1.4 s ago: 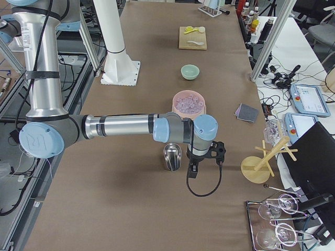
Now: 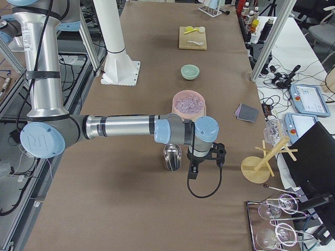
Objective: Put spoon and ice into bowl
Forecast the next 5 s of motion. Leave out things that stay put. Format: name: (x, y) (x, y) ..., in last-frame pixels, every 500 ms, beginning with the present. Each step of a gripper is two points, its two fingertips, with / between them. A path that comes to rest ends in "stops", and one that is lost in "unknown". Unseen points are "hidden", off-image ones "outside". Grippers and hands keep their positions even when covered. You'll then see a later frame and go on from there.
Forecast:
robot's left gripper: outside/(194, 0) outside/(194, 0) outside/(194, 0) outside/(194, 0) outside/(194, 0) outside/(194, 0) outside/(195, 0) (203, 5)/(201, 10) (203, 19)/(200, 24) (196, 36)/(194, 40) (193, 40)/(191, 44)
robot's right gripper: (193, 157)/(191, 176) (193, 157)/(191, 175) (193, 156)/(192, 175) (193, 156)/(192, 174) (193, 156)/(192, 174) (194, 156)/(192, 174) (194, 155)/(193, 173) (207, 136)/(210, 153) (211, 127)/(216, 142) (212, 121)/(216, 135) (212, 113)/(216, 127)

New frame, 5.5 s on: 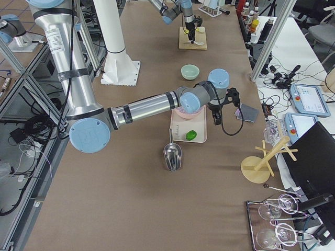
white ceramic spoon: (196, 43) (196, 42) (196, 41) (201, 37) (205, 35) (205, 35) (205, 35) (205, 35) (205, 35) (205, 36) hidden
clear ice cube: hidden hidden hidden hidden (191, 105) (191, 105) (191, 105) (191, 104) (191, 102) (193, 97) (197, 88)
robot's left gripper: (192, 41)/(191, 44) (192, 43)/(191, 44) (192, 38)/(192, 39) (197, 35)/(197, 36) (198, 35)/(198, 36) (198, 35)/(198, 36) (198, 35)/(198, 36) (198, 36)/(198, 36) (199, 36)/(198, 37) (199, 36)/(199, 37) (198, 40)/(197, 41)
robot's right gripper: (211, 109)/(215, 123) (211, 108)/(215, 123) (208, 103)/(213, 118) (195, 93)/(199, 105) (187, 90)/(193, 101) (185, 93)/(191, 103) (184, 96)/(190, 105) (186, 97)/(191, 105) (187, 100)/(189, 103) (190, 96)/(191, 98) (195, 86)/(196, 89)

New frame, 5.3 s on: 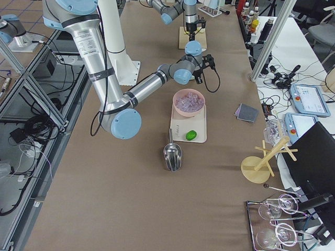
clear ice cube: (199, 84) (197, 79) (195, 74) (190, 72) (187, 72) (188, 73) stops
robot's left gripper: (192, 49)/(192, 49) (184, 63)/(184, 64) (185, 63)/(185, 66) (203, 41)/(201, 47) (208, 32)/(206, 38) (208, 32)/(206, 37) (208, 28)/(206, 34) (209, 17)/(207, 23) (202, 2)/(201, 7) outside outside/(191, 0)
robot's right gripper: (197, 81)/(198, 84) (199, 73)/(200, 76) (197, 71)/(197, 74) (189, 66)/(190, 69) (187, 70)/(187, 72) (187, 60)/(189, 68) (192, 60)/(194, 71) (194, 92)/(198, 102) (191, 137)/(196, 153) (190, 168)/(194, 186) (192, 170)/(194, 188)

